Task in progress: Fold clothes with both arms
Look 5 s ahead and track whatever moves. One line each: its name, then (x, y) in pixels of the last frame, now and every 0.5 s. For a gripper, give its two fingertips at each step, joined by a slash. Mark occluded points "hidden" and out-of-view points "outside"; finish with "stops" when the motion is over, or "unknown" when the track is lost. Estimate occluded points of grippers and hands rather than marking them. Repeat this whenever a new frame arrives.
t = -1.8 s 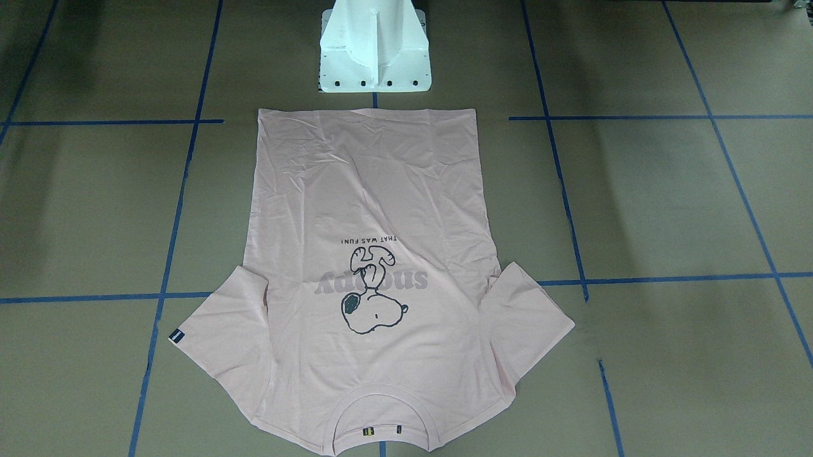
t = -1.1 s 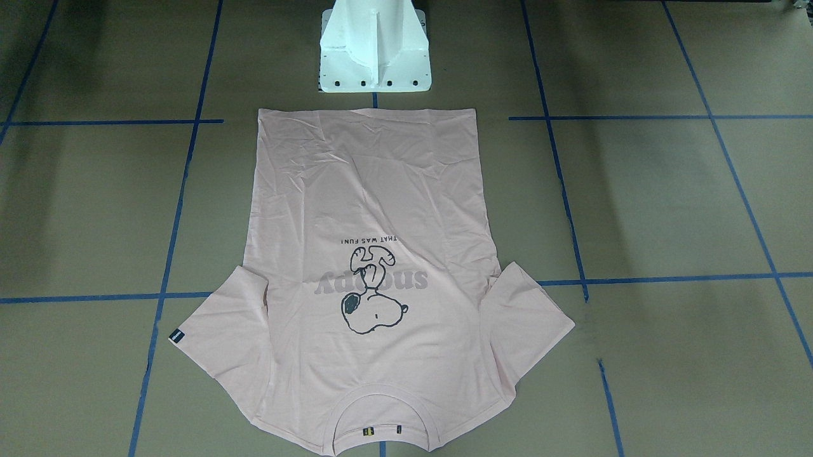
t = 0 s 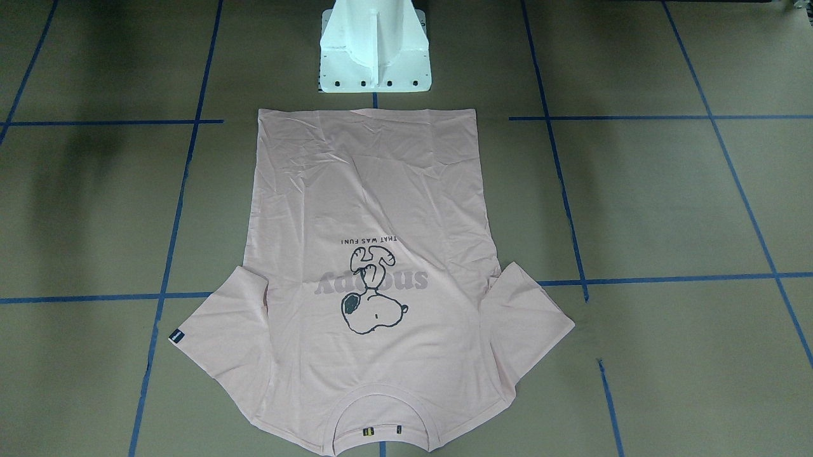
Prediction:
robot's right gripper: outside (39, 309)/outside (156, 334)/(116, 341) (189, 332)/(165, 335) (187, 335)/(163, 338) (189, 335)/(165, 338) (189, 336)/(166, 338) (180, 339)/(178, 339) (218, 345)/(216, 345) (298, 327)/(297, 327) (328, 318)/(308, 317)

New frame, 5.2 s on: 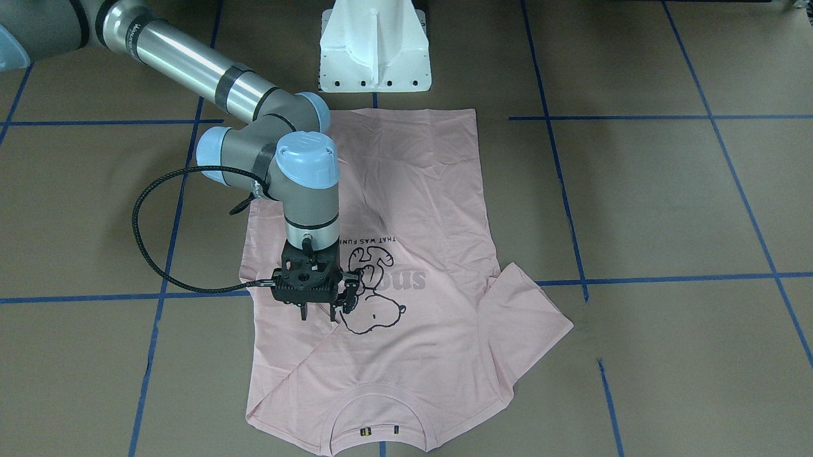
robot's left gripper: outside outside/(757, 254) (677, 305)/(631, 295) (607, 320)/(571, 318) (581, 320)/(550, 319) (577, 323)/(549, 324) (572, 327)/(552, 327) (559, 327)/(558, 327) (521, 330)/(520, 330) (472, 325)/(471, 325) (454, 319)/(441, 321)
robot's right gripper: (335, 318)/(304, 318) (292, 332)/(233, 342) (121, 340)/(55, 361) (74, 337)/(7, 359) stops

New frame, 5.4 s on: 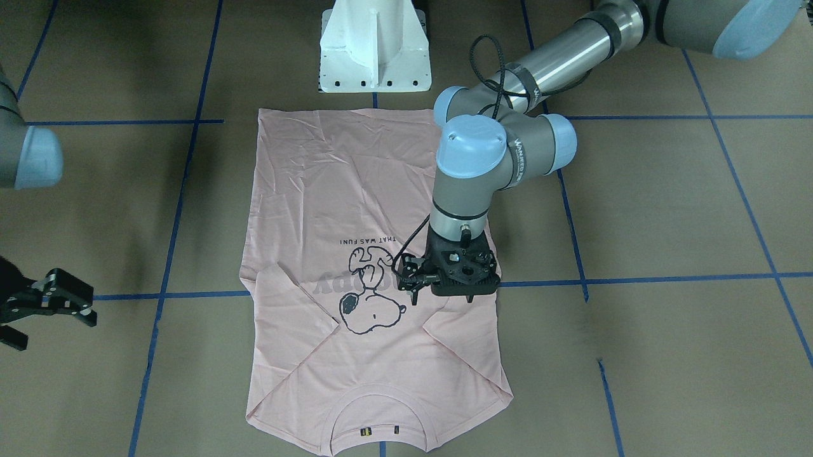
robot's left gripper: (467, 298)/(417, 299) (487, 243)/(439, 238) (482, 168)/(440, 160) (479, 121)/(444, 117) (481, 121)/(457, 121) (480, 123)/(458, 123) (476, 120)/(455, 120) (464, 117)/(462, 117) (458, 111)/(457, 111) (451, 108)/(450, 108) (448, 107)/(448, 107)
robot's right gripper: (101, 317)/(38, 339) (216, 224)/(165, 237) (295, 129)/(254, 137) (301, 108)/(262, 114) (301, 108)/(261, 114) (301, 108)/(261, 114) (301, 108)/(261, 114) (300, 108)/(261, 114) (293, 115)/(261, 118) (284, 117)/(256, 117) (279, 119)/(252, 118)

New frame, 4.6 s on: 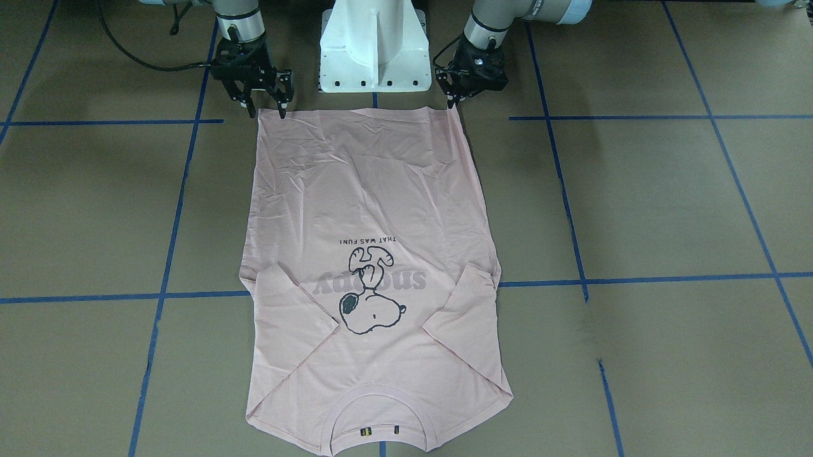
pink Snoopy T-shirt: (372, 283) (372, 283) (372, 283) (372, 280) (371, 268) (370, 251) (370, 186) (374, 224) (378, 264) stops
robot's left gripper: (450, 108)/(449, 108) (448, 107)/(447, 107) (445, 106)/(444, 106) (444, 106)/(443, 106) (443, 105)/(442, 105) (449, 57)/(448, 57) (463, 13)/(462, 13) (501, 116)/(499, 116) (516, 227)/(514, 227) (521, 286)/(520, 286) (519, 300)/(518, 300)
robot's right gripper: (282, 117)/(255, 117) (279, 120)/(251, 118) (280, 118)/(253, 117) (273, 119)/(256, 117) (267, 116)/(266, 116) (258, 70)/(258, 70) (242, 15)/(242, 15) (236, 106)/(235, 105) (252, 231)/(251, 231) (255, 305)/(254, 305) (249, 318)/(249, 318)

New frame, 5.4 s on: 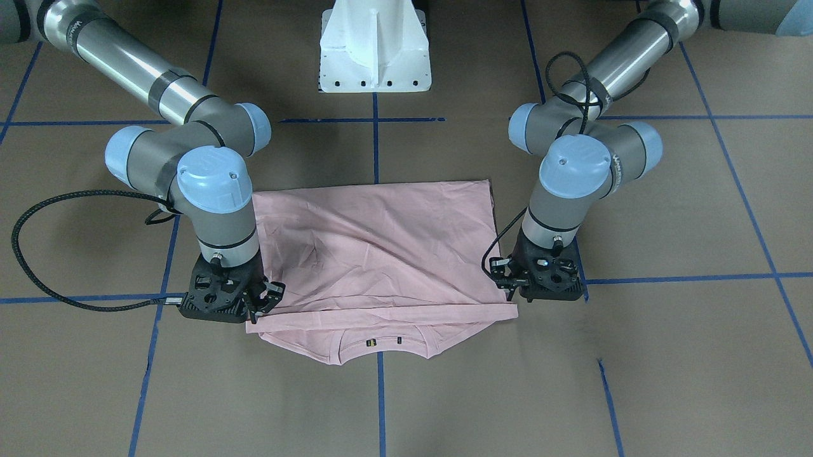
pink Snoopy T-shirt: (377, 267) (377, 267) (377, 267) (377, 267) (378, 267) (379, 268) (404, 281) (446, 303) (466, 315) (475, 321) (481, 325)
robot's left gripper: (528, 295)/(507, 294) (542, 238)/(496, 230) (501, 187)/(469, 184) (493, 182)/(467, 181) (486, 185)/(473, 185) (482, 187)/(481, 187) (527, 225)/(526, 225) (603, 327)/(602, 327) (635, 385)/(625, 384) (672, 382)/(623, 372) (675, 378)/(620, 366)
robot's right gripper: (257, 319)/(240, 318) (249, 302)/(196, 307) (243, 296)/(188, 302) (243, 296)/(188, 302) (243, 296)/(188, 302) (243, 296)/(188, 302) (242, 297)/(187, 302) (240, 298)/(185, 303) (238, 299)/(183, 304) (291, 292)/(242, 292) (373, 295)/(341, 291)

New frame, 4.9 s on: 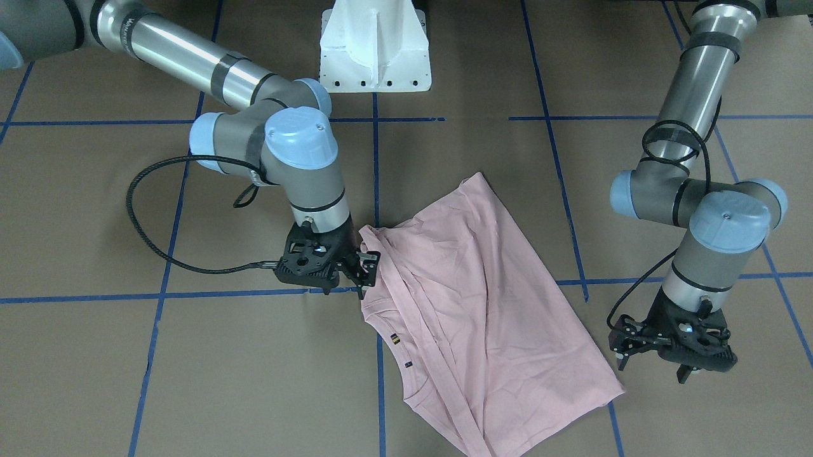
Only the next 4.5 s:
robot's right gripper: (359, 295)/(326, 291) (384, 295)/(357, 291) (382, 289)/(356, 286) (376, 289)/(356, 285) (368, 288)/(365, 287) (368, 288)/(368, 288) (377, 289)/(358, 286) (373, 289)/(357, 287) (371, 289)/(357, 287) (366, 288)/(365, 288)

